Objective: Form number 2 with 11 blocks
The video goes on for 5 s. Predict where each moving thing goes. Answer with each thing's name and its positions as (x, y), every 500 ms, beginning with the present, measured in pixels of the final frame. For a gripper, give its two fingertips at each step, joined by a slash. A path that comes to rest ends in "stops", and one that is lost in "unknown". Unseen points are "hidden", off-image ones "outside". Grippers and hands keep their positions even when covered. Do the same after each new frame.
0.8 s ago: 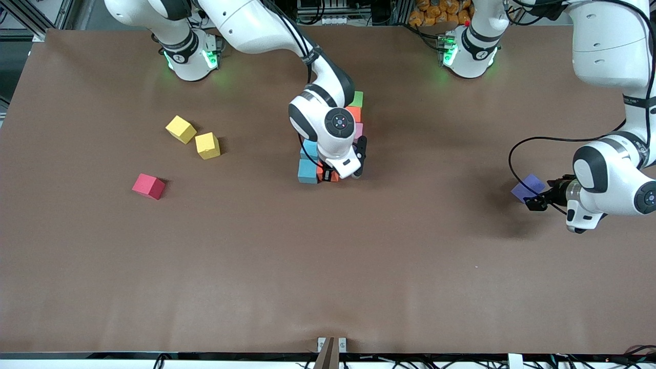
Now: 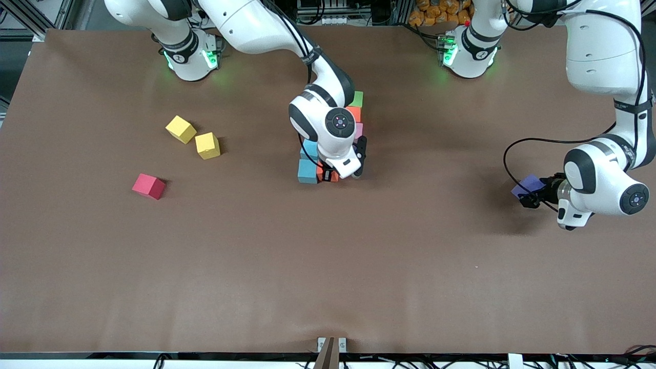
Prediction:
purple block: (529, 189) (527, 192) (521, 198) (487, 196) (452, 195) (414, 192) (395, 191) (383, 193) (359, 187) (353, 179) (350, 178)
robot's left gripper: (521, 197)/(541, 182) (520, 196)/(533, 187) (516, 203)/(530, 194) (490, 206)/(501, 193) (447, 204)/(455, 189) (408, 201)/(413, 184) (393, 200)/(396, 183) (381, 203)/(382, 186) (360, 195)/(361, 179) (353, 188)/(354, 172) (350, 186)/(351, 171)
robot's right gripper: (326, 175)/(328, 162) (322, 182)/(326, 160) (323, 184)/(329, 159) (304, 175)/(313, 146) (196, 164)/(225, 138) (107, 153)/(147, 139) (48, 138)/(89, 135) outside/(36, 125) (29, 127)/(65, 134) (37, 142)/(74, 148) (26, 141)/(71, 143)

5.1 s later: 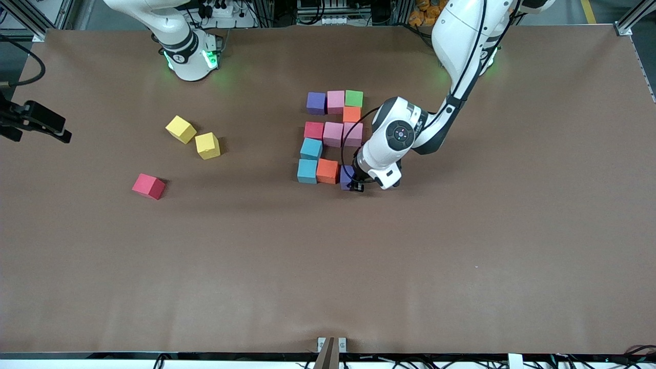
robot's left gripper: (350, 186)/(351, 170) (348, 182)/(350, 167) (347, 181)/(349, 166) (348, 182)/(349, 167) (347, 189)/(348, 164) (346, 190)/(347, 164) (357, 192)/(359, 164) (401, 195)/(414, 169) (480, 190)/(509, 174) (533, 155)/(572, 147) (551, 111)/(593, 104)

